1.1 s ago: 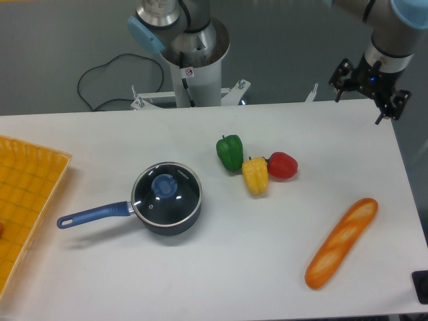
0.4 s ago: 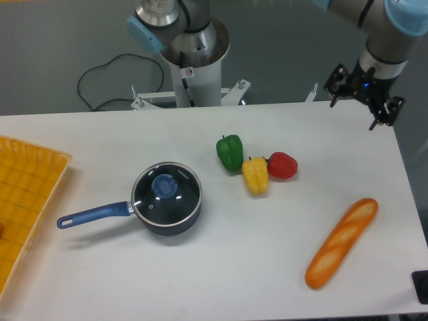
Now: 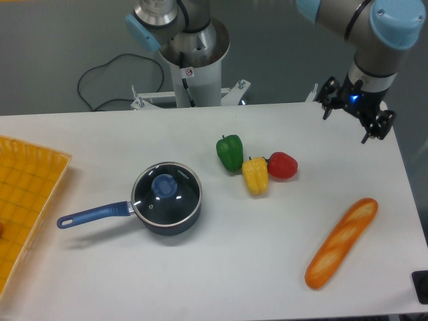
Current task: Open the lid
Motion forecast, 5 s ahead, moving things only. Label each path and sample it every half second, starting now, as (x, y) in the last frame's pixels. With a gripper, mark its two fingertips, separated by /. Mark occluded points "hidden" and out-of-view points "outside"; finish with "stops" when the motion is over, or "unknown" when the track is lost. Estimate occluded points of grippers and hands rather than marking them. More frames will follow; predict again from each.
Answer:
gripper: (363, 137)/(328, 116) (357, 148)/(321, 128) (325, 146)/(291, 128) (284, 152)/(254, 129) (245, 167)/(221, 141) (224, 174)/(200, 148) (207, 180)/(185, 154) (196, 186)/(174, 162) (193, 191)/(170, 167) (190, 193)/(168, 170) (188, 194)/(166, 170)

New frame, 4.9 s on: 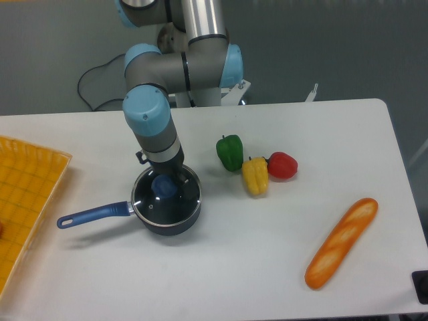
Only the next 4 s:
glass pot lid with blue knob: (166, 194) (166, 194) (166, 194) (166, 194) (166, 194) (167, 193) (171, 193) (184, 192) (196, 191)
gripper: (189, 194)/(167, 170) (182, 198)/(161, 174) (176, 200)/(156, 175) (175, 199)/(157, 177) (172, 199)/(159, 182) (172, 197)/(160, 183) (174, 196)/(163, 182) (187, 190)/(175, 177) (203, 193)/(189, 180)

